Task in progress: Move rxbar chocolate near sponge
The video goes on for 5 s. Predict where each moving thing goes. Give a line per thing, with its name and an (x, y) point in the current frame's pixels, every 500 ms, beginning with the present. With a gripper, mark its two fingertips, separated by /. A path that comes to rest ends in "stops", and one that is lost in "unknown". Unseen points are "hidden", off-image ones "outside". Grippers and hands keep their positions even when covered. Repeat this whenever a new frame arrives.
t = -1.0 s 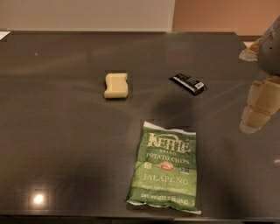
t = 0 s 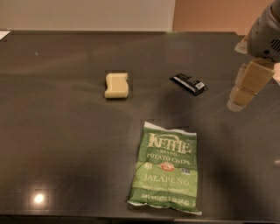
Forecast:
black RXBAR chocolate bar: (189, 84) (189, 84) (189, 84) (189, 84) (189, 84) (189, 84) (189, 84) (189, 83) (188, 83) (178, 82) (165, 83)
robot gripper with tan fingers: (234, 109)/(237, 49) (219, 95)/(231, 47) (206, 89)/(224, 49) (196, 89)/(216, 55) (187, 88)/(208, 60) (180, 89)/(201, 65) (182, 90)/(199, 73) (185, 90)/(197, 79) (187, 88)/(194, 80) (178, 86)/(184, 79) (166, 87)/(171, 79)

